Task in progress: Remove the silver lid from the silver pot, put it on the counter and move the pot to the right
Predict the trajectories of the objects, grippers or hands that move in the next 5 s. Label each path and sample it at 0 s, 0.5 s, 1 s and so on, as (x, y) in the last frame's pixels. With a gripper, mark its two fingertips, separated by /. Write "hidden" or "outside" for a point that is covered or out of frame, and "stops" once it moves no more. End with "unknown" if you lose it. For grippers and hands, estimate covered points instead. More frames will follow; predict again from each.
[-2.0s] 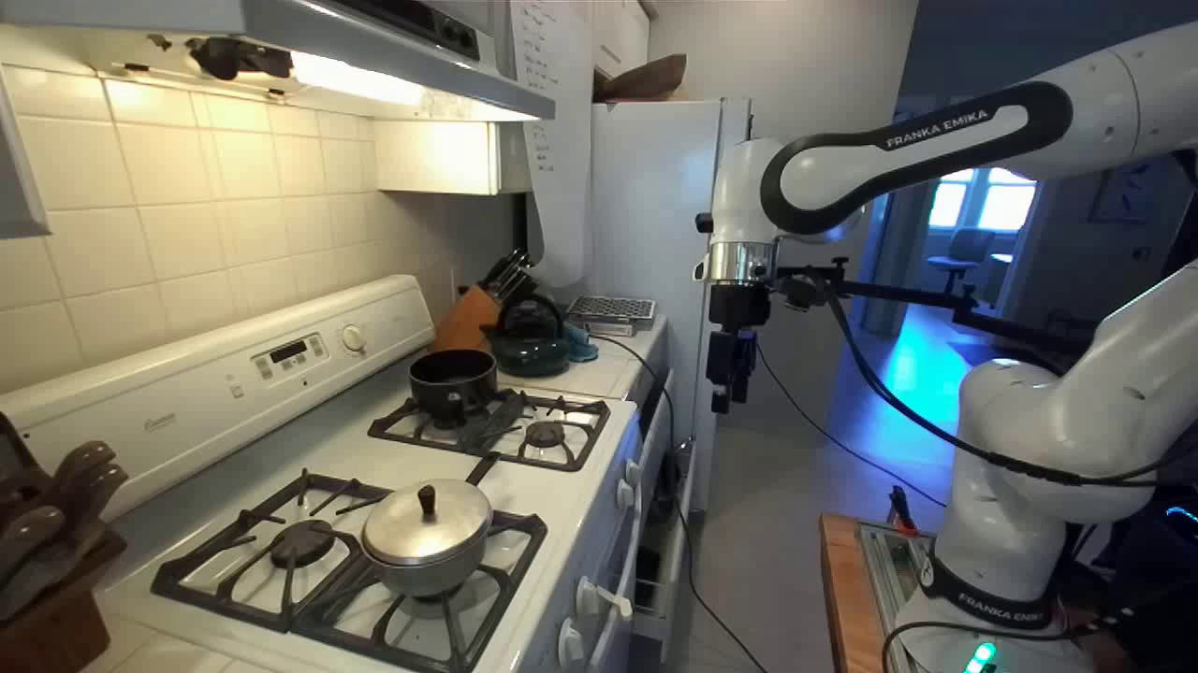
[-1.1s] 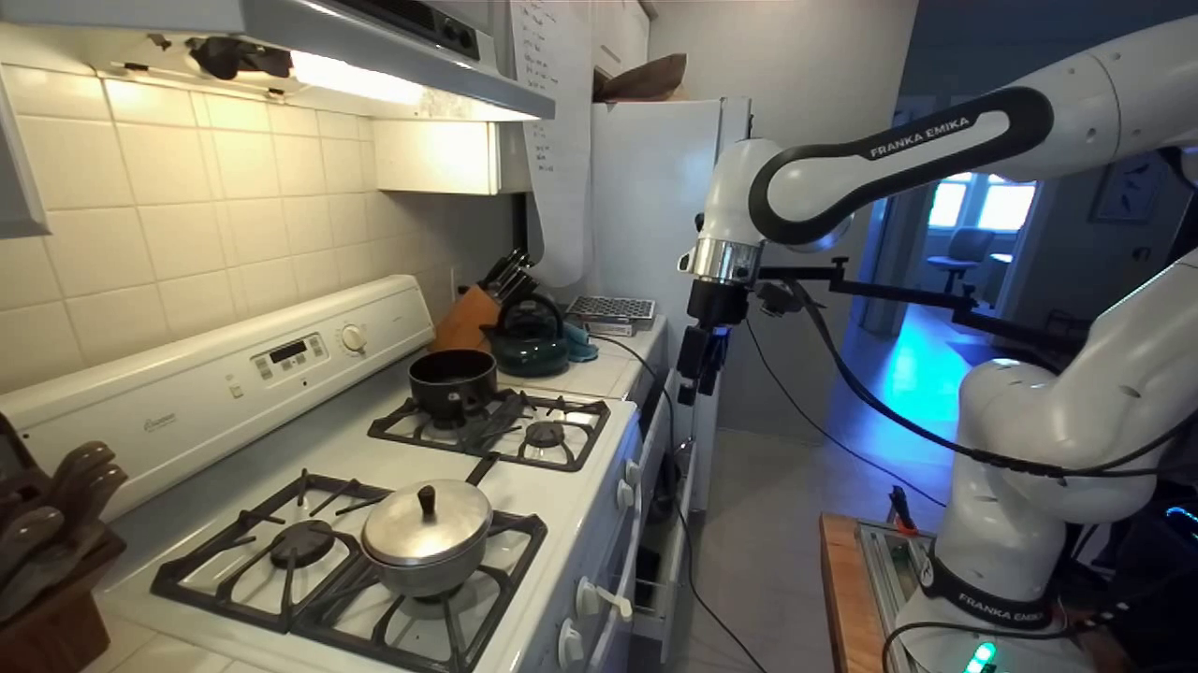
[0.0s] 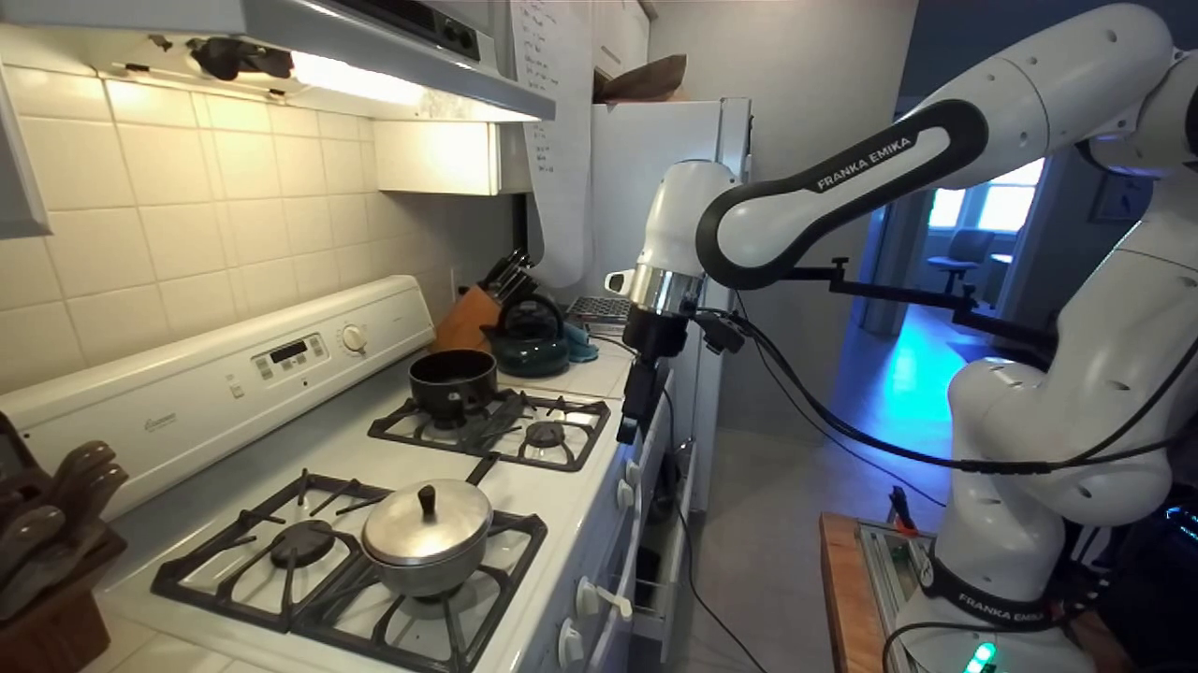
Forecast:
gripper: (629, 419)/(623, 441) (610, 417)/(603, 437) (561, 421)/(548, 442) (528, 437)/(509, 462) (501, 442)/(479, 469) (485, 450)/(462, 480) (471, 465)/(447, 497) (461, 470)/(437, 501) (447, 486)/(434, 503) (444, 482)/(427, 504) (437, 478)/(413, 511)

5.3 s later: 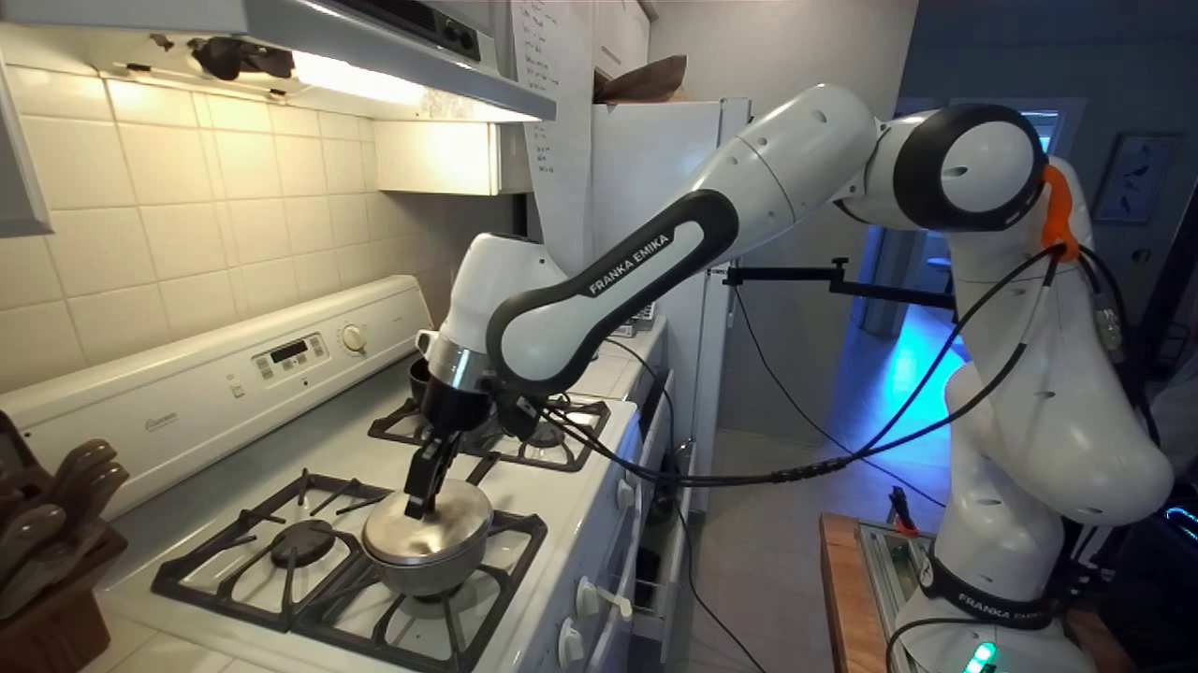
silver lid with black knob: (427, 520) (417, 517) (408, 515) (391, 523) (370, 577) (370, 643) (382, 665) stops
gripper: (431, 489)/(414, 514) (425, 497)/(418, 507) (416, 491)/(409, 501) (395, 477)/(387, 487) (369, 531)/(362, 543) (365, 621)/(360, 638) (376, 671)/outside outside outside outside (328, 644)/outside

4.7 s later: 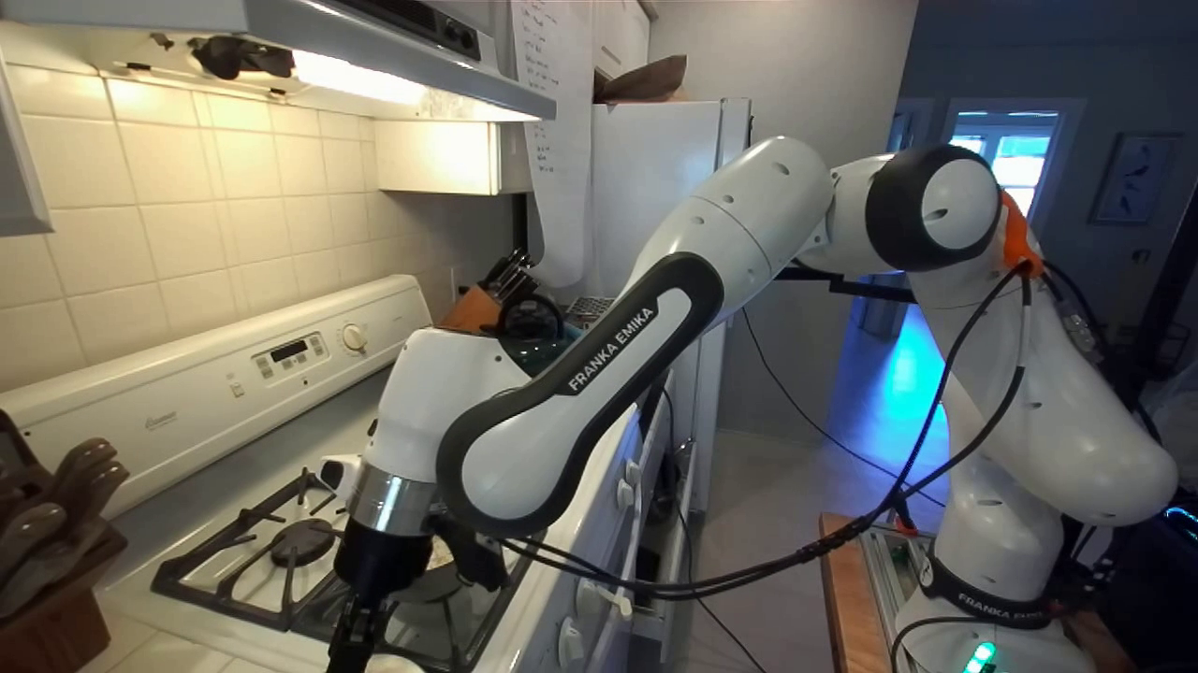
gripper: (341, 671)/outside (325, 617)/outside (378, 490)/(348, 531) (456, 400)/(424, 420) (503, 399)/(464, 412) (523, 417)/(475, 421) (529, 429)/(478, 429) (535, 445)/(484, 447) (528, 454)/(477, 457) (515, 460)/(463, 463) (501, 471)/(462, 475)

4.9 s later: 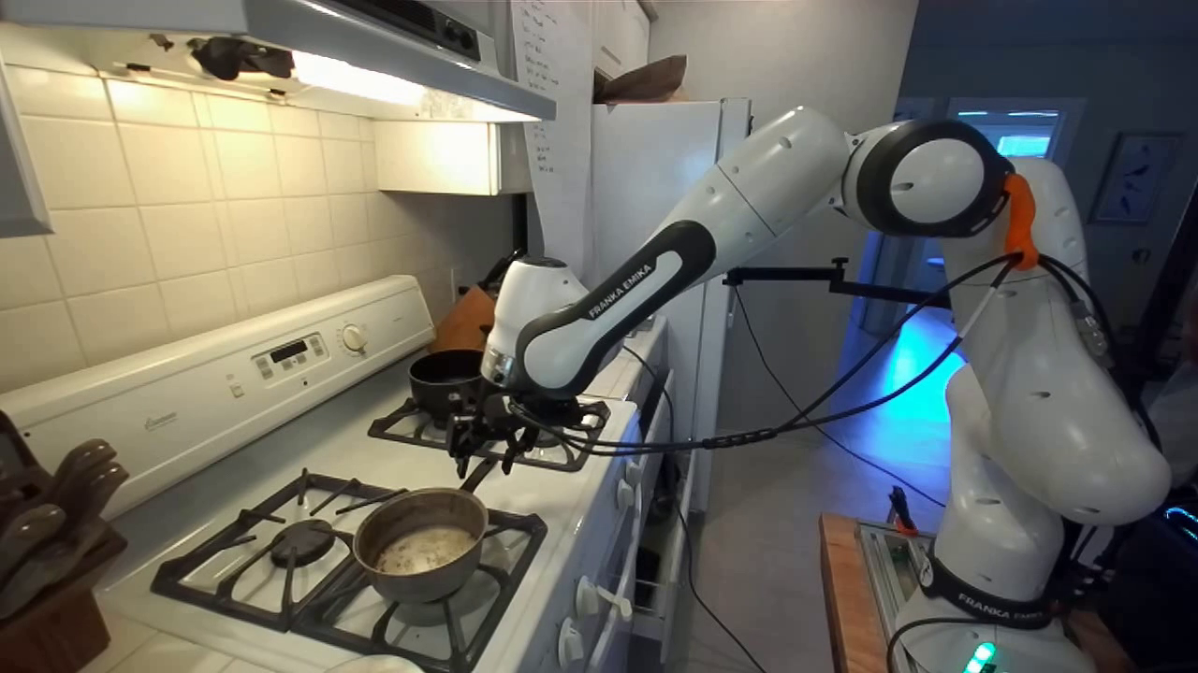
silver pot with black handle: (423, 542) (464, 545) (492, 545) (505, 544) (505, 538) (506, 524) (512, 514) (519, 512) (518, 506) (515, 498) (510, 499)
gripper: (504, 470)/(462, 474) (487, 473)/(464, 475) (486, 473)/(460, 475) (478, 474)/(464, 475) (479, 469)/(465, 470) (486, 452)/(472, 452) (504, 442)/(490, 441) (520, 441)/(507, 439) (526, 429)/(513, 426) stops

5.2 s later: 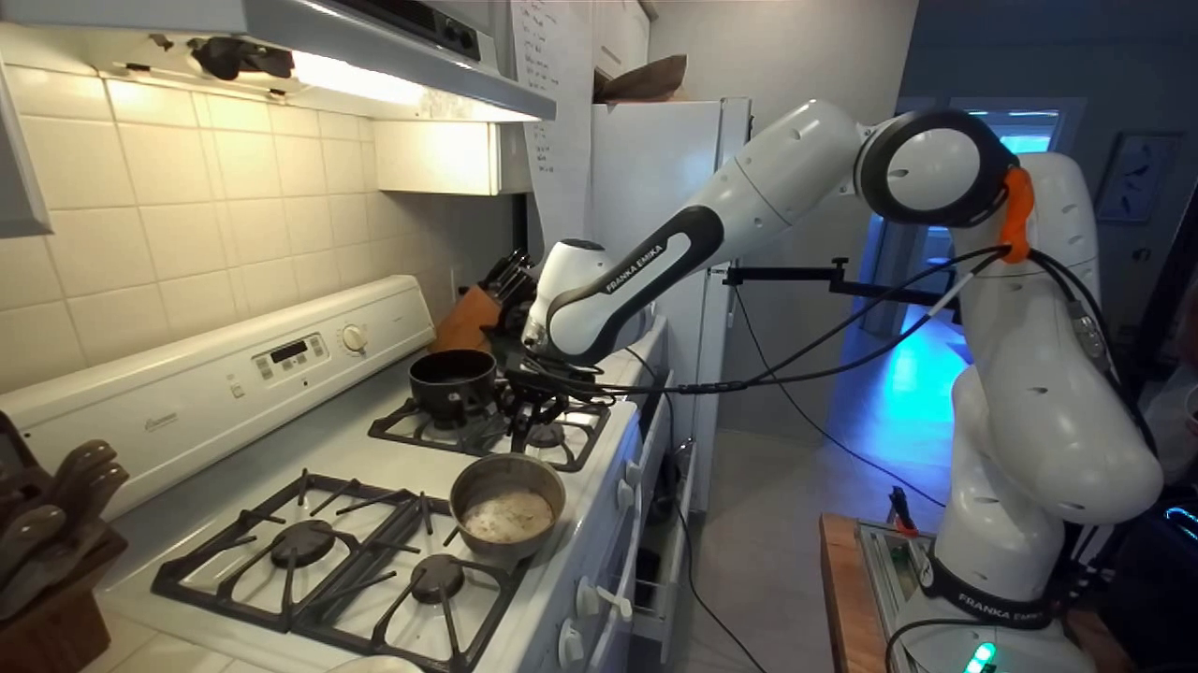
gripper: (523, 436)/(510, 433) (520, 442)/(506, 439) (515, 445)/(501, 442) (519, 444)/(488, 438) (523, 440)/(478, 430) (518, 452)/(467, 443) (522, 459)/(472, 455) (524, 461)/(473, 461) (525, 466)/(474, 467) (526, 473)/(476, 477) (523, 477)/(479, 480)

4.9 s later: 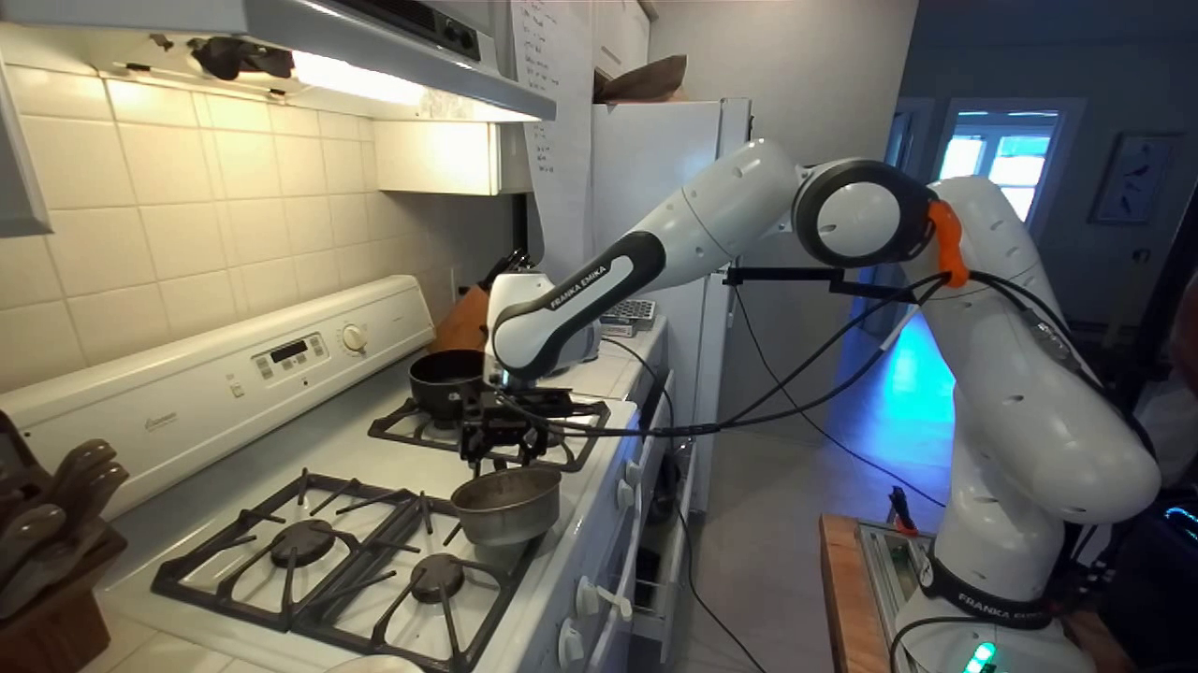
silver pot with black handle: (505, 505) (505, 505) (505, 502) (505, 499) (515, 481) (535, 450) (558, 429) (569, 419) (576, 411) (576, 402) (567, 396)
gripper: (523, 476)/(479, 480) (516, 480)/(485, 483) (507, 482)/(494, 483) (506, 482)/(493, 483) (502, 460)/(489, 461) (525, 428)/(513, 429) (552, 403)/(540, 402) (571, 393)/(560, 391) (571, 393)/(560, 391) (582, 378)/(572, 376) (574, 376)/(564, 374)

